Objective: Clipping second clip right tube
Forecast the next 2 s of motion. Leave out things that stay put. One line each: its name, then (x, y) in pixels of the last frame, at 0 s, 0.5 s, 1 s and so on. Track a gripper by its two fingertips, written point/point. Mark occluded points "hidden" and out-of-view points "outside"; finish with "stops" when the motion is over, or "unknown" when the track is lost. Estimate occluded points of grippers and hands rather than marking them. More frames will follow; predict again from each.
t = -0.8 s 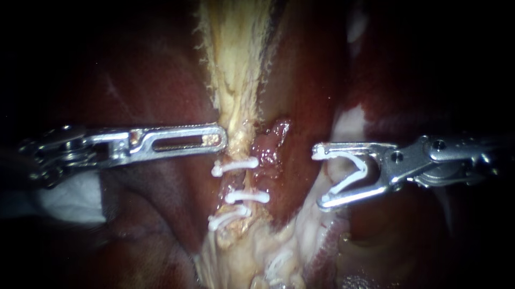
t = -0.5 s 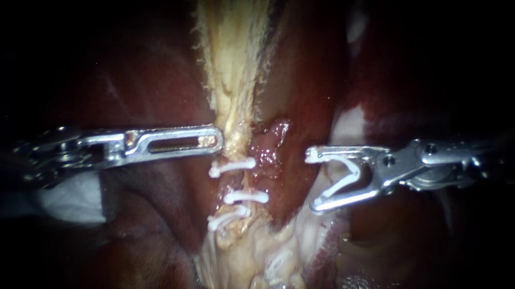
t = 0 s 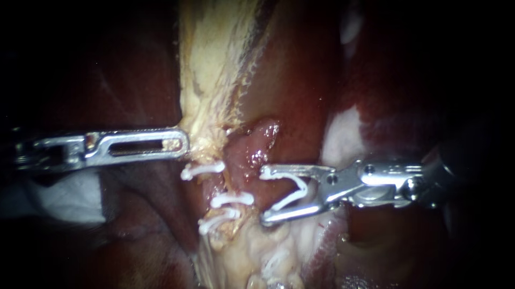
white V-shaped surgical clip: (287, 192) (260, 195) (233, 197) (228, 213) (220, 208)
white closed surgical clip: (233, 199) (231, 201) (229, 202) (224, 210) (224, 220)
white closed surgical clip: (218, 219) (217, 221) (216, 222) (212, 226) (211, 229)
right gripper: (262, 170)/(263, 221) (235, 173)/(236, 222) (208, 177)/(208, 224) (202, 193)/(208, 240) (196, 207)/(197, 217)

